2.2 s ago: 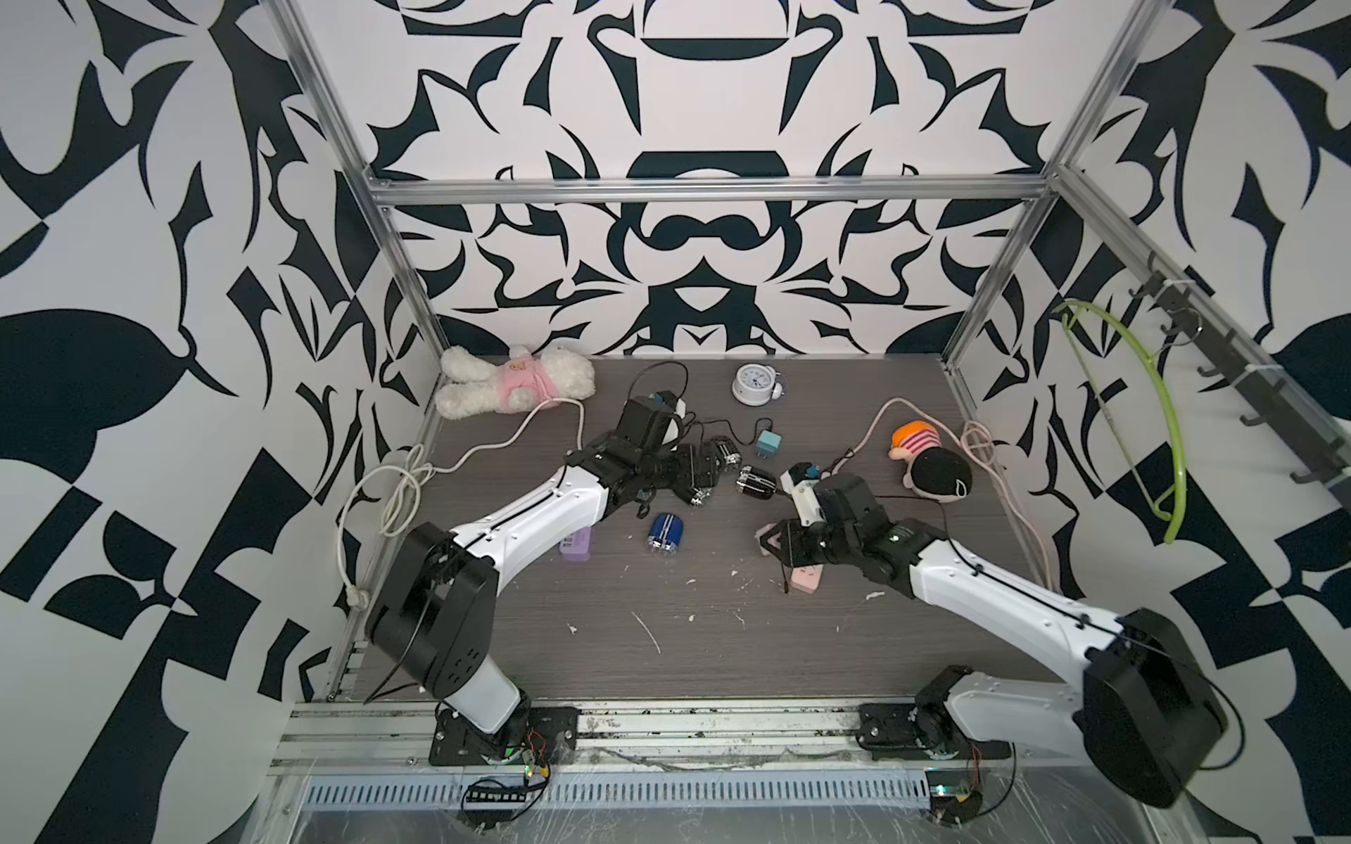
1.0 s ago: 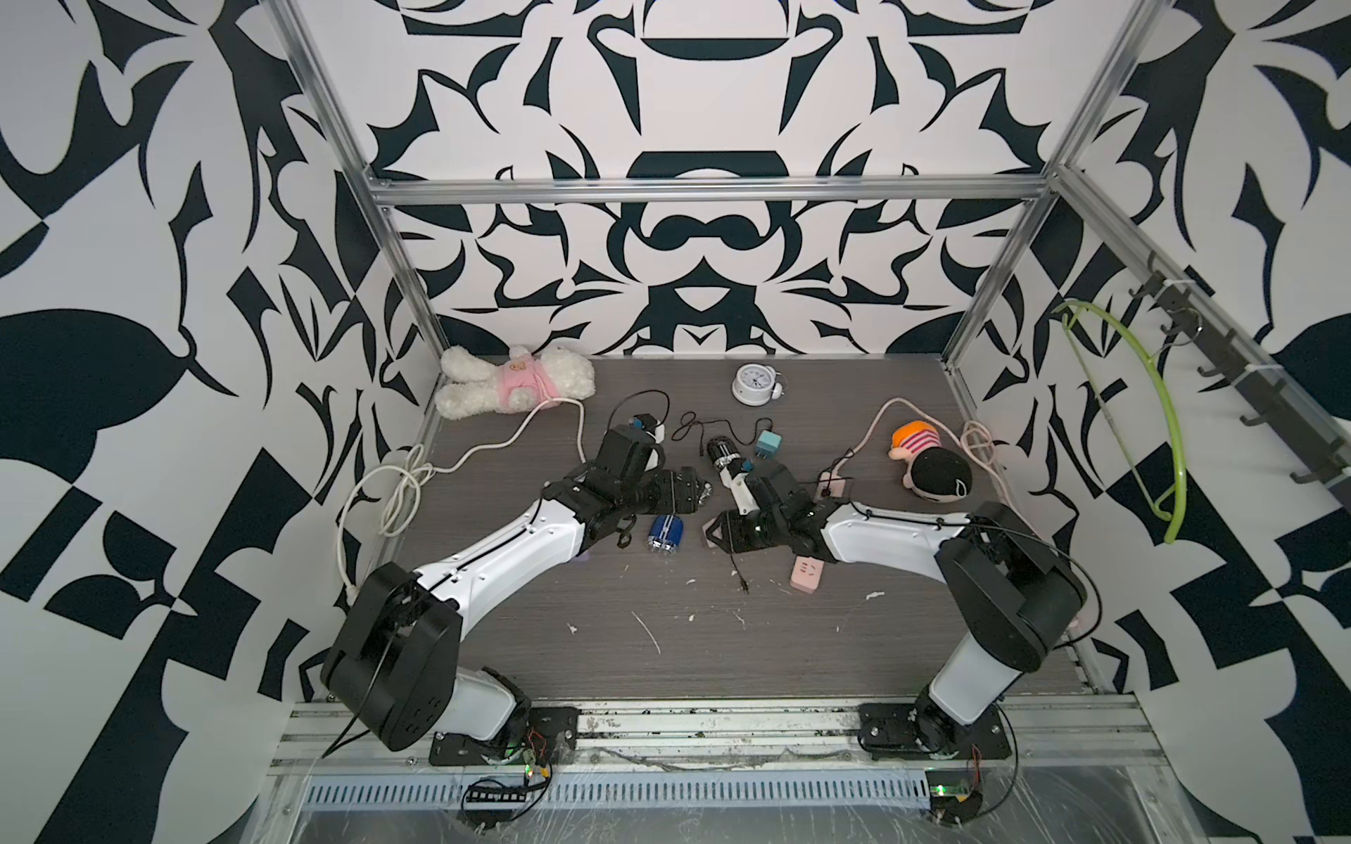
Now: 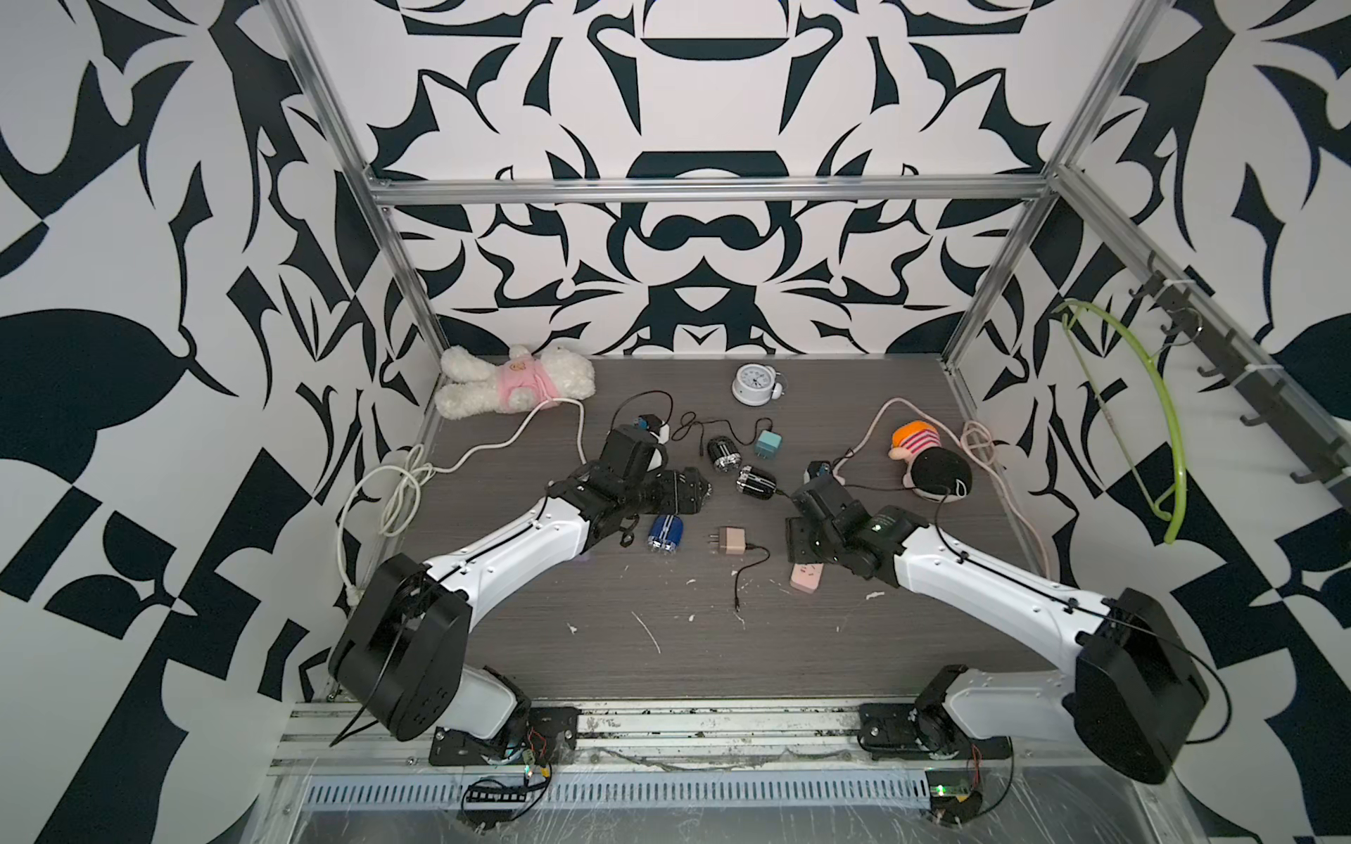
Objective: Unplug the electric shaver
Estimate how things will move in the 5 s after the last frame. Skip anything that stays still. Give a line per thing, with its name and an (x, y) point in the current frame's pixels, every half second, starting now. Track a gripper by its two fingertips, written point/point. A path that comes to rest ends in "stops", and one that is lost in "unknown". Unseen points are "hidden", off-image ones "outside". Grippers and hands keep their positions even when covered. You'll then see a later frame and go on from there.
robot's left gripper: (658, 485)/(706, 486) (664, 485)/(712, 486) (666, 487)/(713, 489) (679, 483)/(724, 489) (726, 455)/(761, 485) (764, 446)/(792, 477) (765, 462)/(791, 493) (757, 475)/(783, 505) (767, 510)/(794, 543) (760, 495)/(787, 531) (760, 499)/(784, 535)
robot's right gripper: (789, 537)/(826, 535) (803, 544)/(840, 546) (797, 547)/(830, 549) (820, 561)/(856, 565) (826, 563)/(868, 569) stops

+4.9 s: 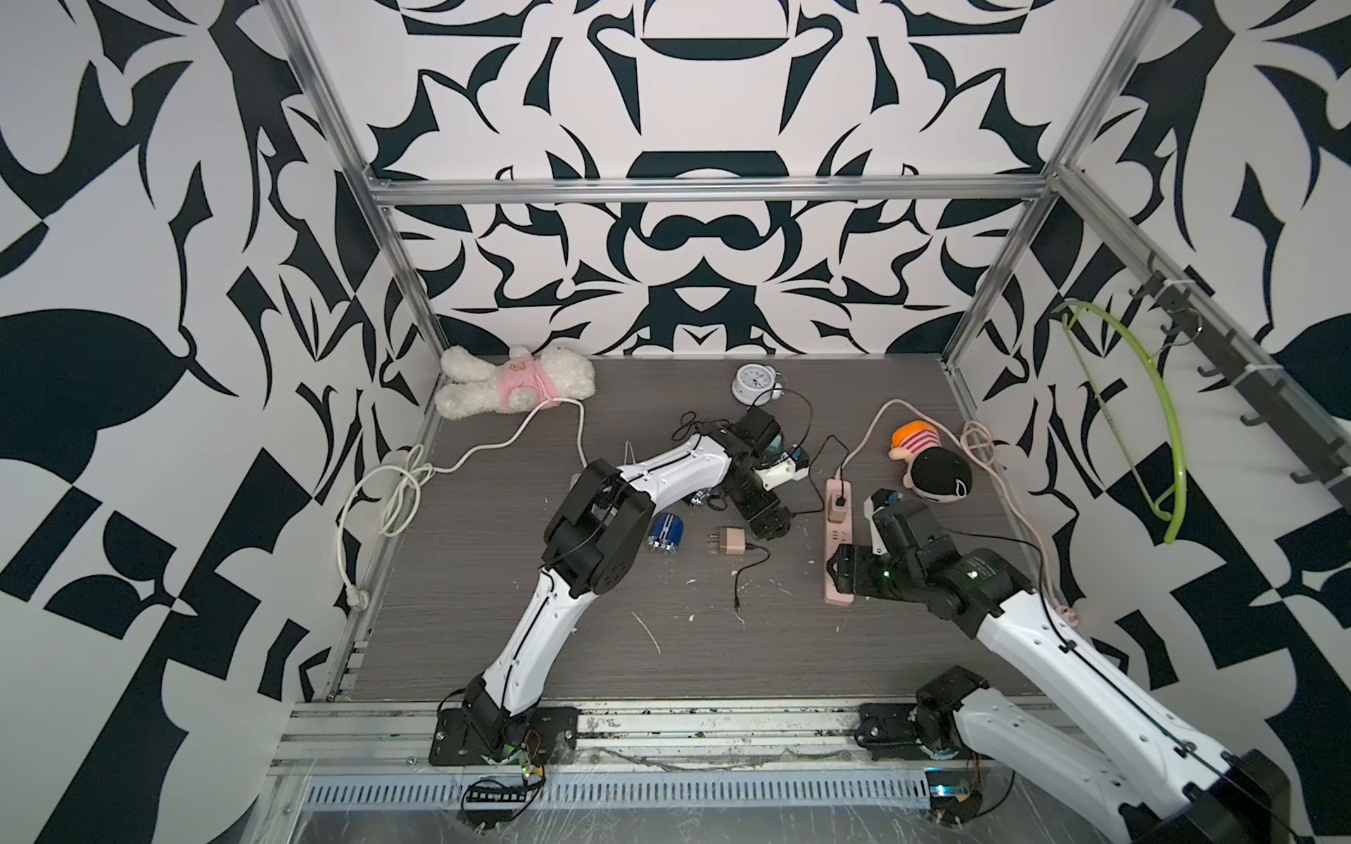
robot's right gripper: (830, 567)/(872, 572) (830, 568)/(872, 573) (825, 566)/(861, 572) (791, 545)/(815, 555) (793, 513)/(808, 527) (785, 510)/(798, 523) (781, 502)/(791, 515) (780, 500)/(785, 507) (781, 498)/(782, 499) (806, 485)/(807, 487) (806, 521)/(808, 523)

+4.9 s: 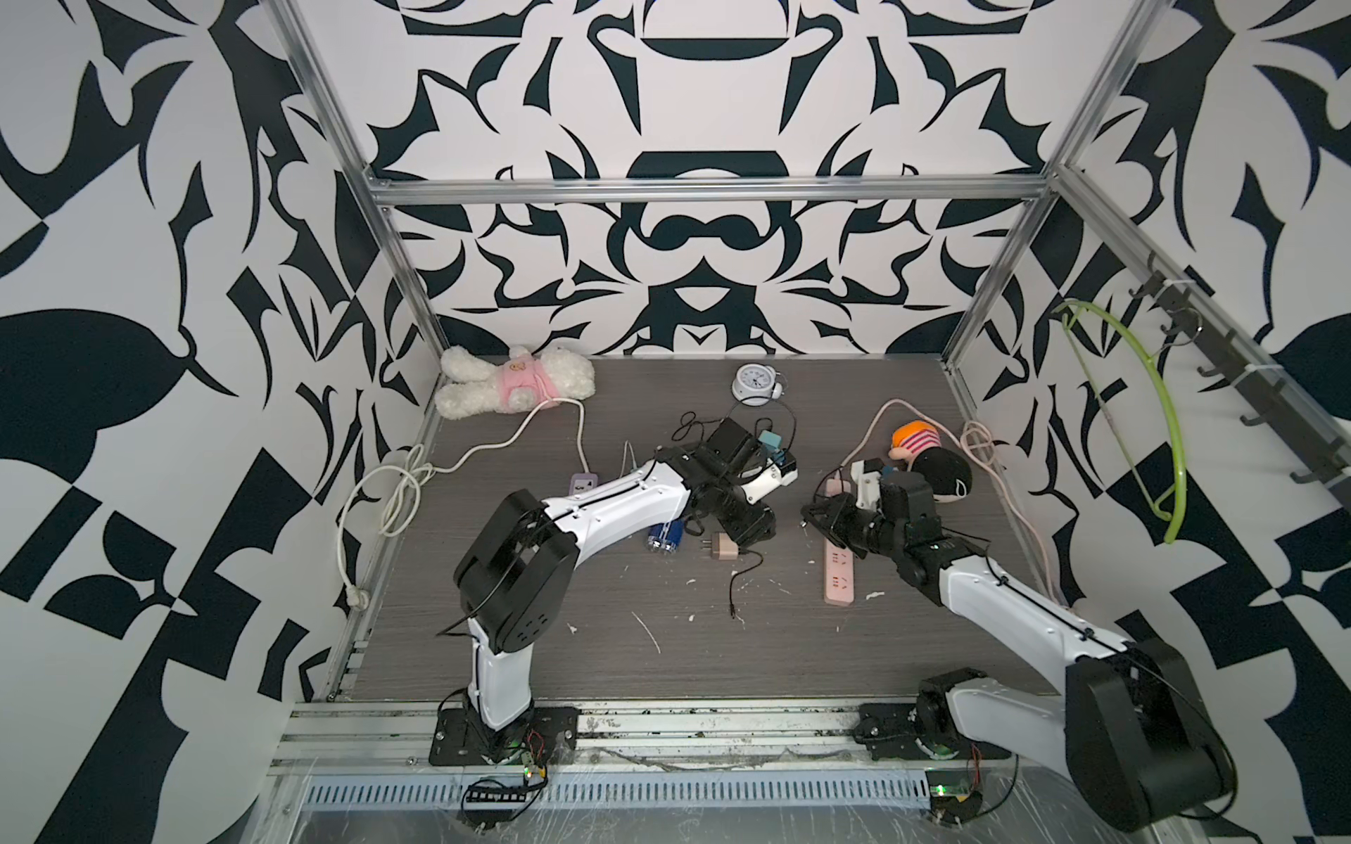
pink power strip: (838, 540) (838, 540) (838, 540) (838, 540) (838, 540) (838, 540) (833, 533) (829, 528) (824, 525) stops
robot's left gripper: (752, 508)/(771, 534) (753, 496)/(773, 518) (742, 493)/(765, 510) (741, 485)/(775, 507) (744, 481)/(781, 502) (724, 484)/(764, 506) (730, 492)/(770, 510) (762, 498)/(798, 512) (780, 501)/(815, 517) (792, 501)/(825, 515) (807, 507)/(825, 515)
robot's right gripper: (805, 512)/(807, 513) (813, 547)/(815, 548) (818, 562)/(820, 562) (819, 544)/(846, 551) (818, 513)/(849, 517) (824, 510)/(846, 512) (829, 509)/(842, 511) (832, 491)/(844, 493) (826, 498)/(838, 500) stops

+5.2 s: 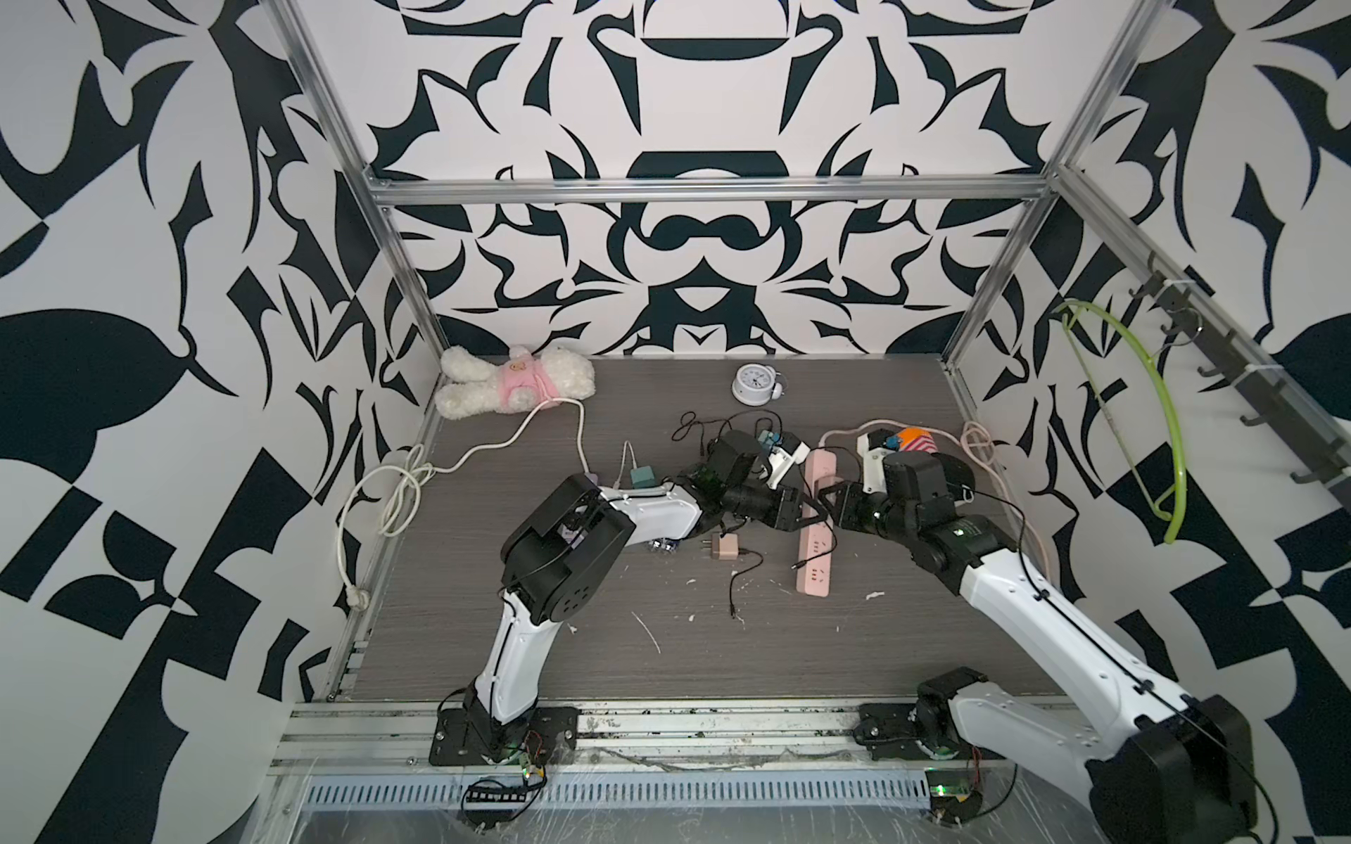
pink shaver charger with black cable: (830, 485) (834, 483) (840, 485) (840, 487) (842, 485) (853, 490) (866, 492) (874, 493) (824, 476) (758, 444) (743, 447)
robot's left gripper: (812, 509)/(825, 514) (816, 505)/(826, 508) (823, 505)/(831, 509) (828, 510)/(835, 513) (793, 505)/(803, 505) (831, 507)/(840, 507) (827, 525)/(846, 522) (810, 509)/(848, 512) (713, 445)/(757, 449) (667, 466)/(713, 468) (627, 469)/(675, 470)
robot's right gripper: (822, 494)/(834, 497) (825, 492)/(838, 494) (830, 494)/(844, 495) (836, 500)/(850, 501) (830, 492)/(844, 492) (847, 499)/(861, 500) (862, 505)/(876, 507) (868, 504)/(883, 506) (814, 486)/(827, 485) (737, 453)/(748, 450) (729, 456)/(741, 455)

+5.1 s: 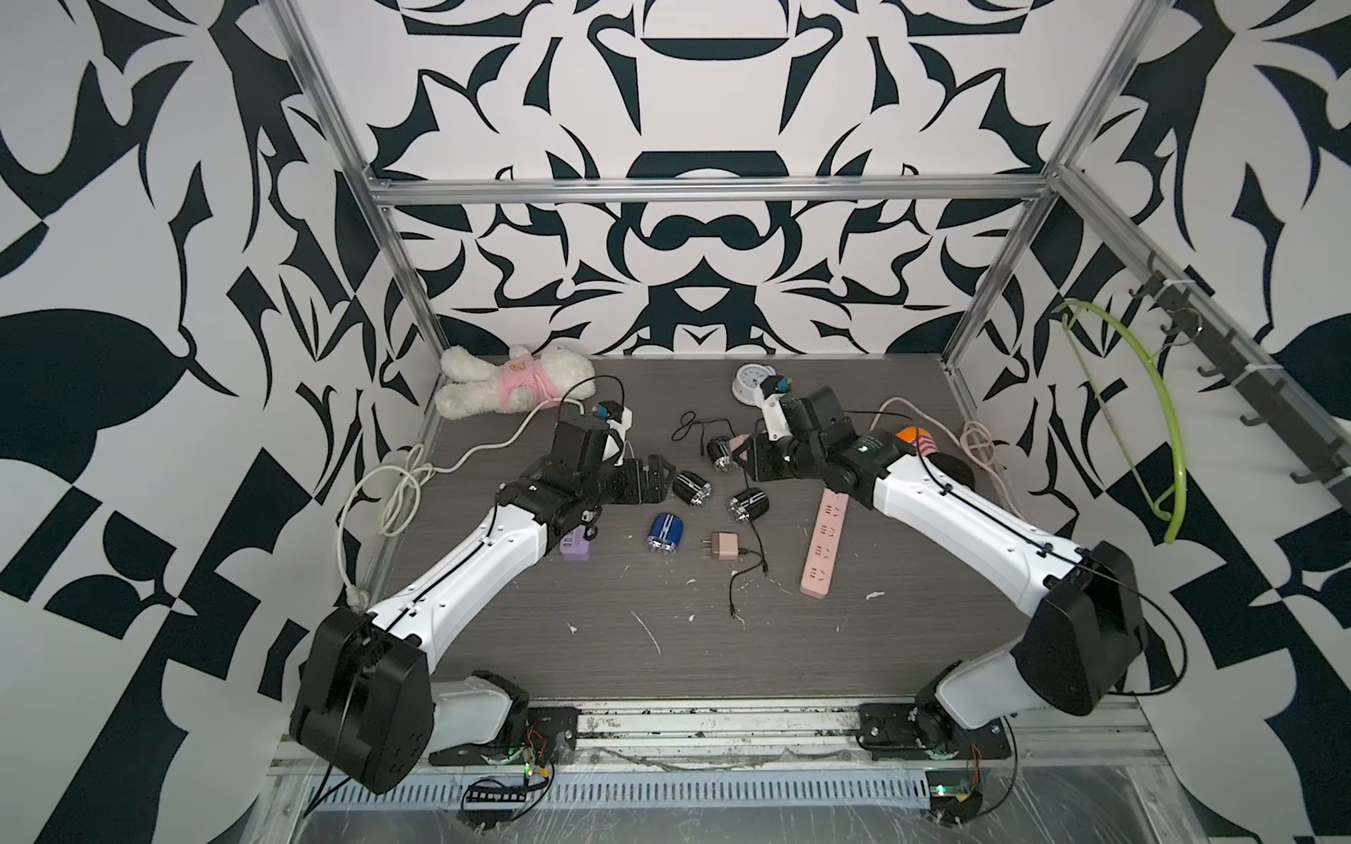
pink shaver charger with black cable: (741, 447) (776, 440) (768, 457) (756, 458) hidden (836, 494) (843, 509) (797, 496) (777, 482) stops
robot's left gripper: (626, 472)/(675, 472) (631, 478)/(679, 478) (634, 476)/(681, 476) (631, 475)/(679, 476) (623, 471)/(671, 472) (538, 454)/(588, 443) (535, 458)/(585, 447) (534, 453)/(585, 443) (537, 456)/(587, 446) stops
robot's right gripper: (739, 454)/(750, 453) (786, 442)/(798, 443) (764, 467)/(775, 469) (744, 464)/(753, 467) (743, 472)/(772, 480) (807, 435)/(851, 441) (770, 453)/(772, 452) (766, 413)/(769, 413) (751, 432)/(753, 432) (731, 441)/(733, 441) (723, 458)/(749, 457)

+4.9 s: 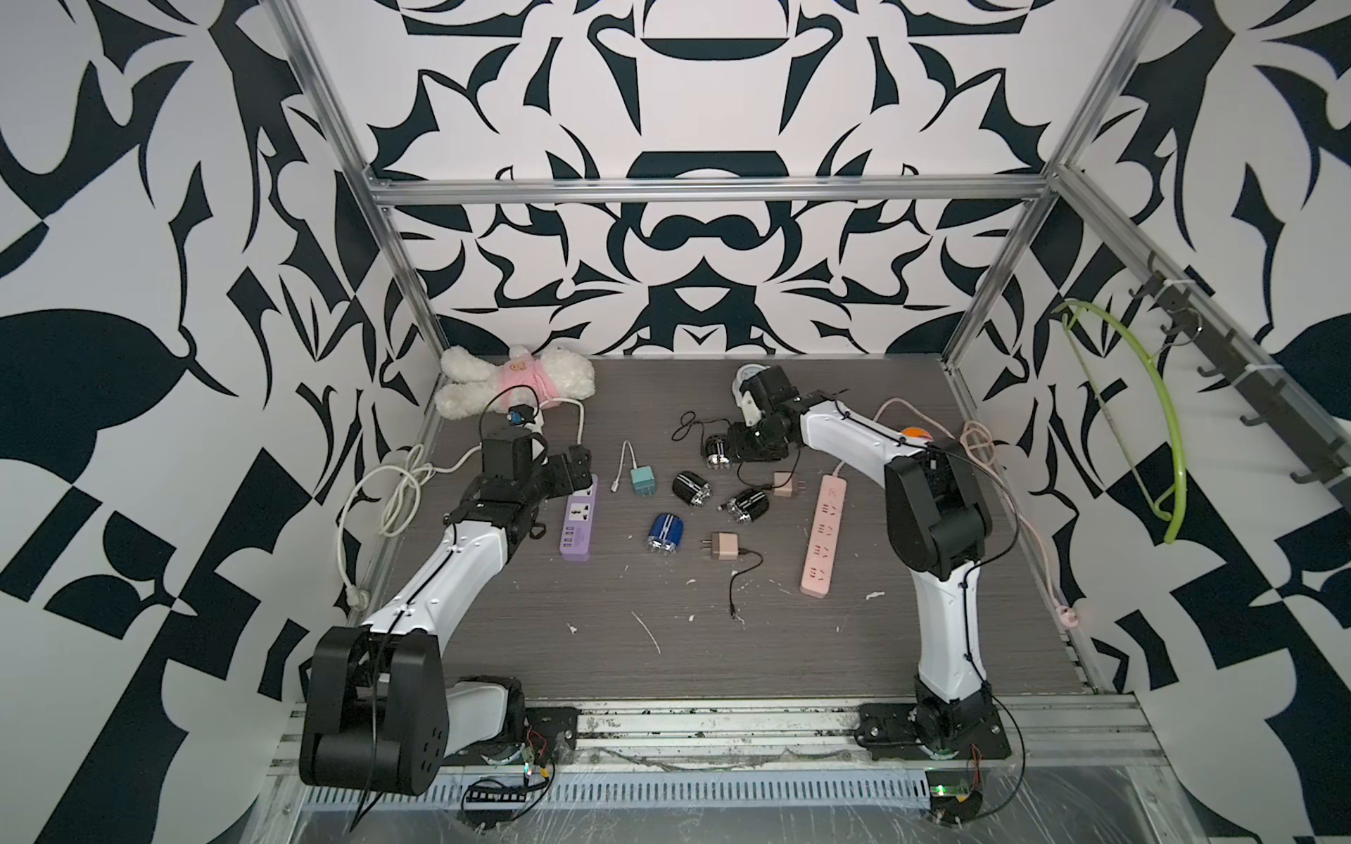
robot's left gripper: (538, 464)/(588, 454) (541, 470)/(590, 460) (541, 469)/(591, 459) (543, 469)/(592, 459) (545, 469)/(594, 460) (544, 469)/(593, 460) (538, 466)/(588, 458) (492, 472)/(545, 460) (468, 493)/(517, 475) (491, 483)/(541, 474) (491, 481)/(541, 473)
robot's right gripper: (724, 454)/(746, 453) (724, 472)/(756, 471) (728, 515)/(762, 516) (728, 532)/(759, 532) (712, 468)/(738, 472) (707, 449)/(741, 450) (747, 474)/(785, 465) (842, 465)/(888, 467) (859, 479)/(908, 485) stops

